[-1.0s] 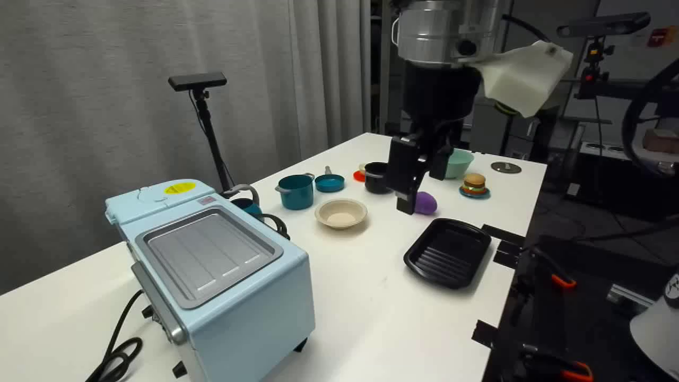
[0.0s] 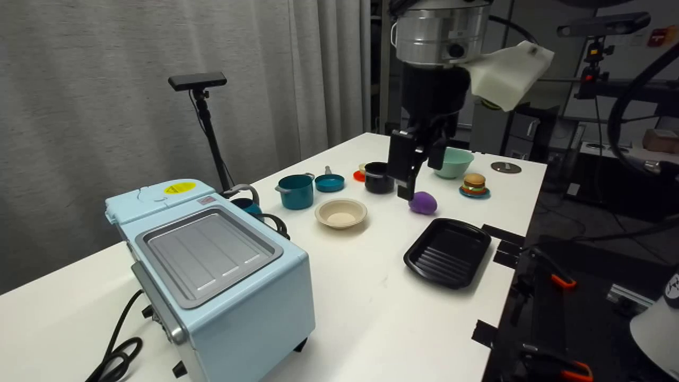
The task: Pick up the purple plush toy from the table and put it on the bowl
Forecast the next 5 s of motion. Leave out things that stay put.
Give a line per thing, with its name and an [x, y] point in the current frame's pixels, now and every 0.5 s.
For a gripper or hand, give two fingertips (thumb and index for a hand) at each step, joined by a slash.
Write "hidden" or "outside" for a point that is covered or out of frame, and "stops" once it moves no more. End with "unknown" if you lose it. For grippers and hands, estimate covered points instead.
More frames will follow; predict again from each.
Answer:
purple plush toy: [422, 203] [422, 203] [422, 203] [422, 203] [422, 203] [423, 202] [415, 197] [383, 174] [351, 166] [343, 187] [345, 199]
human hand: outside outside outside outside outside outside outside outside [668, 153]/[642, 159] [665, 172]/[636, 176] [668, 159]/[641, 157]
gripper: [433, 167]/[406, 195] [428, 156]/[406, 177] [419, 168]/[398, 186] [415, 175]/[396, 191] [420, 182]/[402, 198] [424, 196]/[409, 212] [413, 194]/[407, 201] [380, 169]/[376, 172] [348, 162]/[342, 165] [342, 187]/[337, 190] [341, 203]/[331, 210]

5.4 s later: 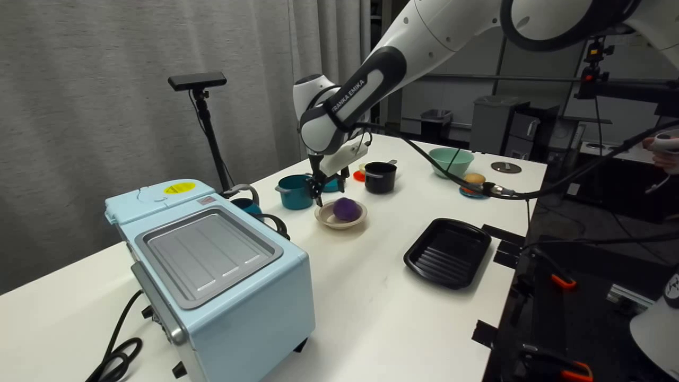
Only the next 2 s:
gripper: [341, 191]/[322, 204] [340, 171]/[318, 183] stops

